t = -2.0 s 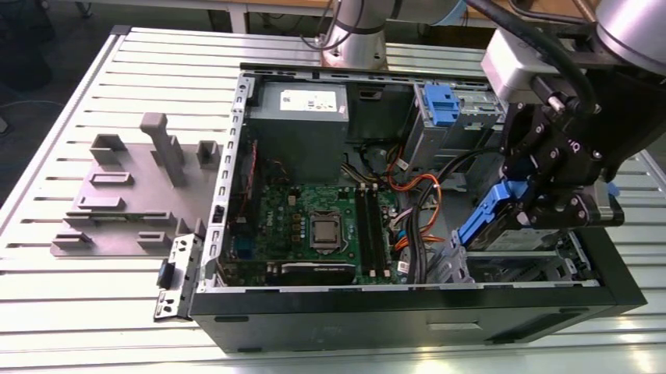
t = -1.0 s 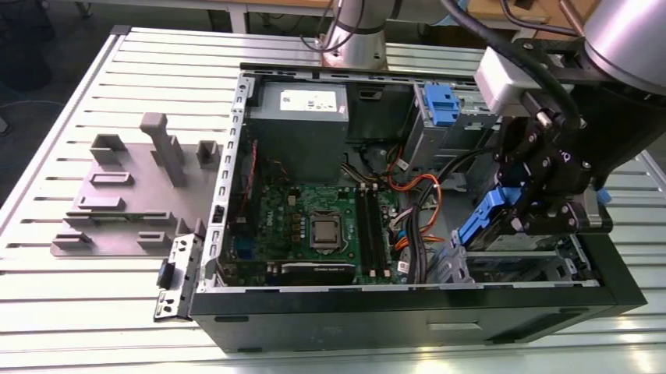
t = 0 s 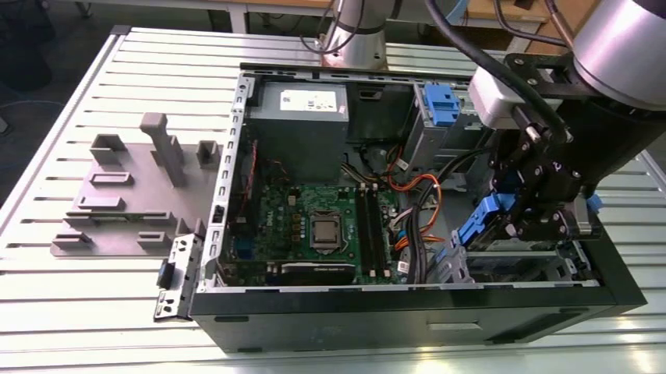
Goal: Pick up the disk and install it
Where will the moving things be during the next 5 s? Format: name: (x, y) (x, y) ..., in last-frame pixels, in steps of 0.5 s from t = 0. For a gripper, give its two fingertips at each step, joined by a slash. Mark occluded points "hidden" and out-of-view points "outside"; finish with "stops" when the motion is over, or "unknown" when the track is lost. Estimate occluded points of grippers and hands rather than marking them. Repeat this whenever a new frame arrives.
hard drive in blue caddy: (515, 229) (513, 231) (510, 233) (507, 235) (505, 237) (504, 239) (504, 239) (503, 240) (498, 246) (493, 251) (490, 255)
gripper: (491, 210)/(499, 233) (488, 213)/(497, 235) (486, 215)/(494, 237) (484, 217)/(492, 240) stops

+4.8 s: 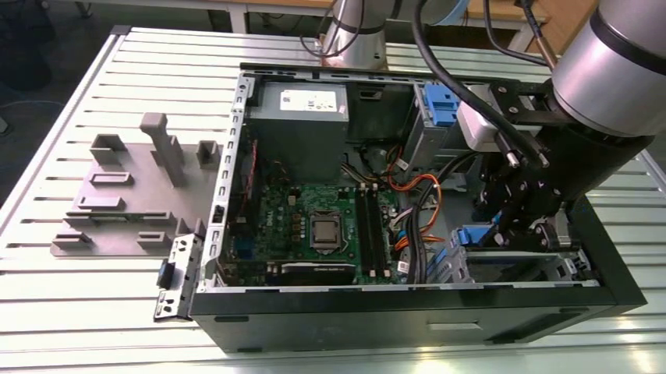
gripper: (482, 218)/(491, 245) (484, 226)/(487, 236) (486, 231)/(486, 231) (486, 231)/(486, 232) (486, 231)/(486, 232) (487, 231)/(487, 232) (491, 231)/(491, 232) (496, 231)/(496, 232) (503, 231)/(503, 232) (509, 231)/(509, 232) (515, 231)/(515, 232)

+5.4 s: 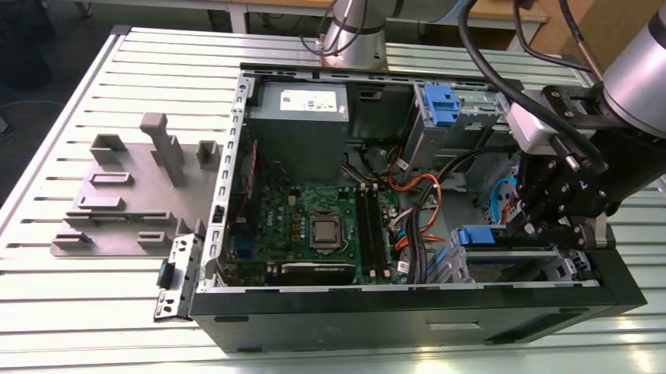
gripper: (517, 231)/(518, 232) (518, 231)/(518, 232) (520, 230)/(520, 231) (522, 228)/(522, 229) (525, 227)/(525, 228) (530, 226)/(530, 226) (531, 225)/(531, 226) stops

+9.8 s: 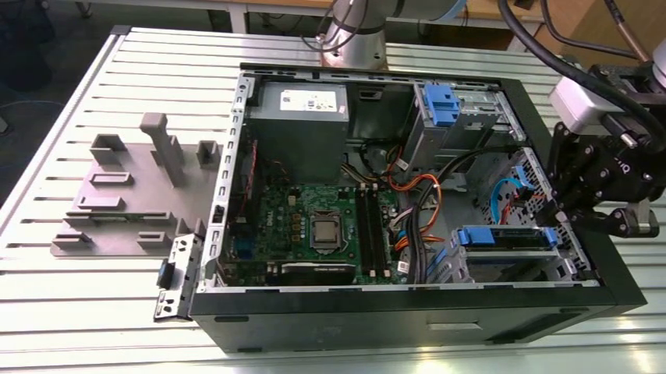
gripper: (546, 221)/(546, 221) (545, 218)/(546, 219) (544, 215)/(545, 216) (544, 214)/(544, 214) (545, 213)/(545, 213) (545, 212)/(545, 212) (545, 210)/(545, 210) (545, 208)/(545, 208) (545, 206)/(545, 206) stops

